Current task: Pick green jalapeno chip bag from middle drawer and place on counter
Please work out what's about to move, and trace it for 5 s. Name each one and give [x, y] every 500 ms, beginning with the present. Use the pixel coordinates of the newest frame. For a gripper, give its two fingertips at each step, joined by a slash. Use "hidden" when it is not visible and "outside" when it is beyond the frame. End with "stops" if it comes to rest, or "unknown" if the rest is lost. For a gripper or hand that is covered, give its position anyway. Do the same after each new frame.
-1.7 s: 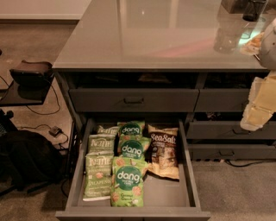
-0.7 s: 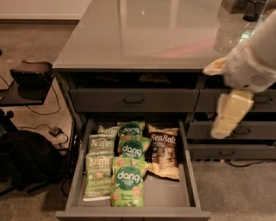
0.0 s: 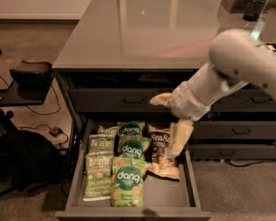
robot gripper: [150, 102]/[170, 157] [121, 126]/[151, 176] [113, 134]/[146, 182] [116, 133]/[141, 182] [114, 130]/[129, 174] [115, 134]/[122, 172] [109, 137]/[111, 172] [102, 138]/[102, 174] [99, 140]/[99, 177] [96, 143]/[96, 180] [93, 146]/[94, 183]

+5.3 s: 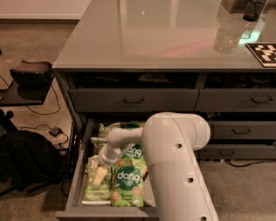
green jalapeno chip bag: [98, 180] [98, 182] [98, 182] [98, 182] [98, 182] [98, 182] [98, 183] [98, 181] [97, 180] [100, 177] [100, 172]
robot gripper: [95, 148]/[95, 186] [99, 148]/[97, 187] [98, 144]/[97, 184] [97, 148]/[95, 187] [95, 152]/[94, 190] [94, 157]/[95, 194] [95, 160]/[95, 195] [95, 164]/[94, 190] [95, 167]/[93, 186] [96, 166]/[94, 184] [93, 159]/[94, 179]

